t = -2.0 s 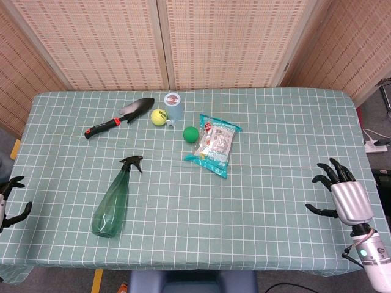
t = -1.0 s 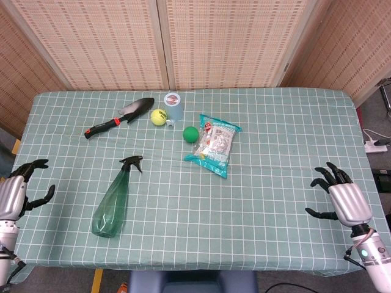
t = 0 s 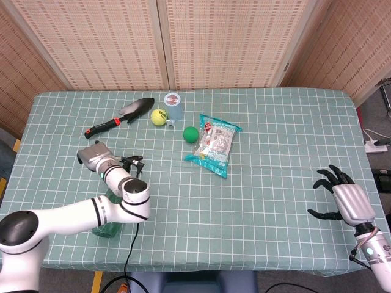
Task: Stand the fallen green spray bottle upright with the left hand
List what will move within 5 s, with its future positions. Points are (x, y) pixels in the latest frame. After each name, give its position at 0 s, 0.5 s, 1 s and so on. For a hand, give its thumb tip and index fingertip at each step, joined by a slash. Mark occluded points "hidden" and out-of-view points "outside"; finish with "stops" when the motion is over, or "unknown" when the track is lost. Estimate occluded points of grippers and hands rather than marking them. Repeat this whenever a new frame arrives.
green spray bottle: (115, 200) (115, 200) (115, 200) (115, 200) (115, 200) (115, 200) (115, 200) (113, 200) (110, 200) (104, 192) (112, 171)
left robot hand: (100, 166)/(81, 163) (111, 176)/(92, 170) (116, 181)/(96, 175) (113, 189)/(90, 182) (116, 188)/(92, 183) (120, 188)/(97, 185) (122, 186)/(99, 184) (120, 186)/(100, 188) (118, 185)/(103, 186) (114, 174)/(100, 175) (131, 156)/(116, 145)
right robot hand: (308, 211)/(313, 187) (306, 213)/(311, 191) (305, 214)/(309, 193) (304, 215)/(308, 194) (304, 215)/(308, 194) (304, 215)/(309, 194) (305, 214)/(309, 195) stops

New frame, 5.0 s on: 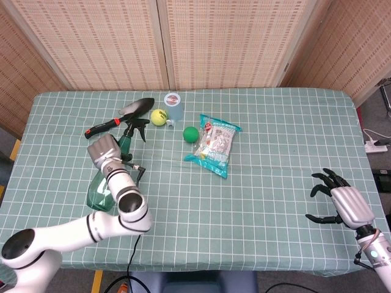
green spray bottle: (112, 171) (102, 139) (83, 143) (89, 157) (93, 158) (92, 160) (94, 163) (98, 170) (104, 180) (106, 183) (106, 183)
left robot hand: (131, 156)/(116, 145) (107, 126)/(95, 114) (83, 134)/(65, 121) (88, 149)/(72, 137) (90, 151)/(73, 140) (88, 152)/(71, 143) (90, 155)/(73, 146) (94, 162)/(76, 153) (103, 175)/(82, 157) (107, 182)/(81, 158) (103, 187)/(73, 167)
right robot hand: (305, 215)/(311, 197) (306, 212)/(312, 193) (307, 207)/(315, 189) (308, 207)/(316, 190) (309, 207)/(317, 190) (309, 207)/(318, 190) (308, 206)/(317, 189) (305, 206)/(314, 189) (305, 207)/(313, 189) (304, 207)/(312, 189) (303, 208)/(310, 190)

